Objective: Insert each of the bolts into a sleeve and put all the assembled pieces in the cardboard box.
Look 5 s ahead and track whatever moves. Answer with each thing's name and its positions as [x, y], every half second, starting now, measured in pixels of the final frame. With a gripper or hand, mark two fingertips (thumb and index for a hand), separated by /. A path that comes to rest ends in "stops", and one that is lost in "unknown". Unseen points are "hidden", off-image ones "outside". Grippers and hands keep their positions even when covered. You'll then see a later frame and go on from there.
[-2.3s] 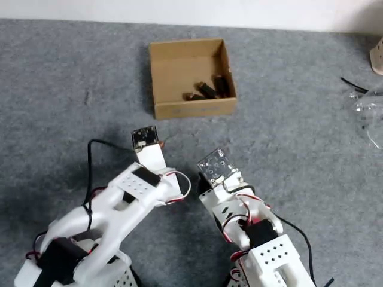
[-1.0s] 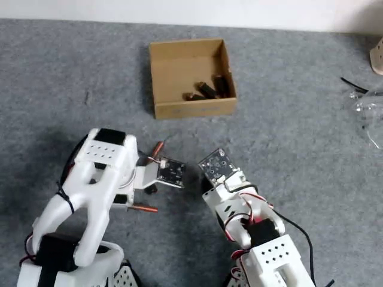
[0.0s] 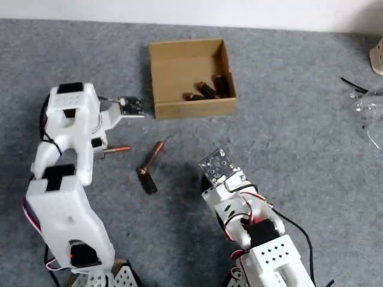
copper bolt: [110, 151] [109, 148] [107, 145] [106, 143] [106, 143] [106, 143] [106, 143] [106, 143] [99, 139] [91, 133] [63, 87]
left gripper: [102, 146]/[103, 157] [97, 146]/[104, 150] [93, 146]/[106, 143] [94, 145]/[108, 138] [101, 143]/[111, 137] [102, 142]/[109, 134] [97, 151]/[108, 136] [98, 151]/[108, 137] [93, 143]/[101, 134] [87, 134]/[92, 130] [53, 83]/[58, 79]

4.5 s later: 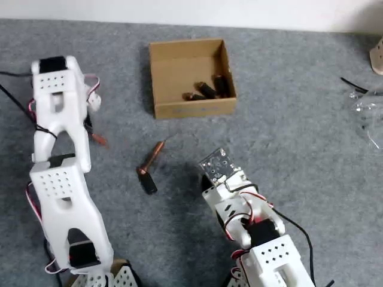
copper bolt: [91, 133] [63, 87] [36, 109] [57, 176] [80, 157] [115, 136] [150, 140] [164, 152] [168, 157] [163, 157] [178, 166]
black sleeve: hidden hidden hidden hidden [212, 175] [203, 178] [194, 178] [189, 179] [186, 182] stops
left gripper: [87, 134]/[92, 130] [53, 83]/[58, 79] [28, 105]/[35, 100] [50, 174]/[61, 168] [71, 153]/[79, 150] [106, 132]/[115, 128] [142, 136]/[153, 132] [156, 147]/[168, 143] [160, 151]/[171, 148] [155, 150]/[166, 147] [170, 160]/[181, 158]
right gripper: [203, 176]/[212, 170] [203, 176]/[212, 170] [203, 176]/[212, 170] [207, 174]/[216, 169] [206, 177]/[216, 171] [198, 180]/[208, 173] [188, 180]/[198, 172] [183, 180]/[193, 172] [179, 183]/[189, 175] stops

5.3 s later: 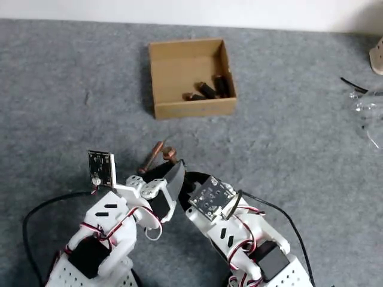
copper bolt: [180, 169] [191, 185] [197, 183] [201, 178] [209, 162] [218, 154] [220, 141] [217, 110] [214, 79] hidden hidden
black sleeve: [187, 182] [189, 181] [194, 178] [197, 173] [207, 159] [217, 152] [219, 139] [216, 108] [213, 76] hidden hidden
left gripper: [171, 162]/[183, 160] [174, 164]/[208, 167] [153, 149]/[191, 145] [118, 135]/[141, 120] [116, 136]/[120, 136] [119, 142]/[123, 142] [119, 142]/[123, 142] [119, 139]/[123, 140] [118, 137]/[122, 137] stops
right gripper: [181, 182]/[190, 173] [183, 182]/[192, 173] [186, 178]/[197, 169] [191, 174]/[202, 166] [200, 158]/[212, 152] [211, 151]/[222, 145] [213, 138]/[224, 133] [210, 108]/[221, 103] [207, 78]/[218, 74] [206, 74]/[217, 70] [206, 84]/[218, 80]
human hand: outside outside outside outside outside outside outside outside [272, 279]/[291, 264] [268, 281]/[282, 267] [264, 283]/[270, 271]

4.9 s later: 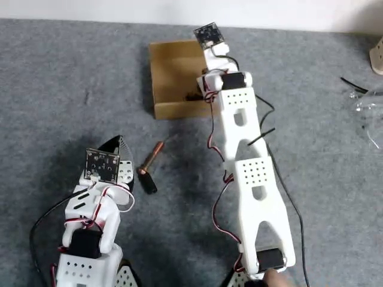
left gripper: [118, 136]/[122, 136] [118, 136]/[122, 136] [118, 136]/[122, 136] [106, 132]/[110, 132] [99, 131]/[103, 131] [91, 130]/[95, 131] [84, 129]/[88, 130] [84, 129]/[88, 130] [84, 129]/[88, 130] [69, 133]/[73, 133] [43, 139]/[47, 138]
right gripper: [206, 84]/[217, 81] [206, 84]/[220, 80] [209, 74]/[228, 69] [190, 68]/[212, 61] [173, 107]/[192, 99] [156, 146]/[172, 136] [139, 185]/[152, 174] [140, 185]/[152, 174] [138, 182]/[152, 170] [140, 181]/[154, 169] [145, 185]/[159, 173]

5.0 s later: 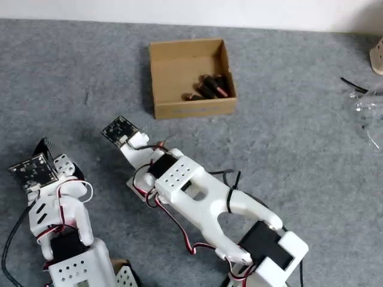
copper bolt: [152, 158] [152, 158] [152, 158] hidden hidden [152, 158] [152, 158] [152, 158] [151, 158] [148, 156] [124, 171]
left gripper: [43, 139]/[47, 138] [43, 139]/[47, 138] [43, 139]/[47, 138] [44, 138]/[48, 138] [82, 137]/[89, 138] [119, 136]/[130, 138] [138, 147]/[150, 153] [144, 155]/[156, 162] [146, 157]/[153, 162] [143, 155]/[149, 160] [119, 168]/[121, 175]
right gripper: [145, 185]/[159, 173] [143, 190]/[154, 180] [144, 187]/[153, 180] [154, 172]/[163, 165] [182, 169]/[192, 163] [209, 165]/[222, 160] [215, 167]/[229, 162] [215, 168]/[229, 163] stops

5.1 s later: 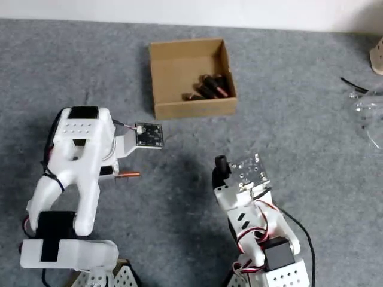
copper bolt: [119, 175] [113, 157] [114, 157] [114, 158] [114, 158] [115, 158] [115, 157] [114, 155] [114, 155] [115, 151] [99, 120]
left gripper: [114, 172]/[114, 179] [111, 153]/[112, 162] [108, 141]/[111, 160] [97, 137]/[113, 146] [96, 151]/[116, 145] [106, 162]/[120, 152] [108, 165]/[121, 154] [110, 163]/[121, 152] [111, 160]/[121, 149] [113, 155]/[119, 148] [95, 123]/[102, 116]

